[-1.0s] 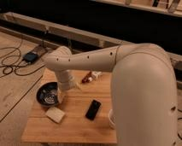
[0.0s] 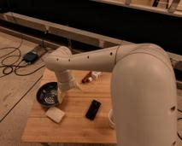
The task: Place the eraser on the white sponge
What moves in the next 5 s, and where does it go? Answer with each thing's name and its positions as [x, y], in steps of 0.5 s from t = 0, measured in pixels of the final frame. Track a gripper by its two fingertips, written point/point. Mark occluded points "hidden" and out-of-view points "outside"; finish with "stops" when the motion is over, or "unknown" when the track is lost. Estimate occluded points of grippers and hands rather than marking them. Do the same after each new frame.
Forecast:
black rectangular eraser: [93, 110] [93, 110] [93, 110] [93, 110] [93, 110] [93, 110] [93, 110] [93, 110] [93, 110] [93, 110] [90, 109]
robot's right gripper: [81, 95]/[62, 106] [81, 95]/[62, 106] [81, 95]/[62, 106] [81, 95]/[62, 106] [86, 96]/[67, 106] [94, 101]/[75, 108] [100, 108]/[81, 110] [103, 111]/[84, 111] [102, 112]/[84, 110] [97, 110]/[88, 110] [91, 109]/[90, 109]

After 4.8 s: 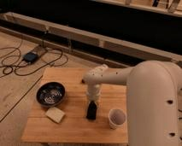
black rectangular eraser: [92, 110] [86, 108] [75, 108] [64, 110] [58, 111] [56, 112] [56, 112] [56, 111] [55, 112] [54, 113] [53, 114]
robot's right gripper: [93, 109]/[90, 109] [86, 108]/[85, 108] [73, 108]/[71, 109] [62, 110]/[61, 111] [55, 113]/[54, 114] [52, 115]/[51, 115] [52, 112]/[51, 113] [56, 110]/[48, 116] [58, 109]/[45, 119] [59, 109]/[46, 118] [62, 107]/[49, 116]

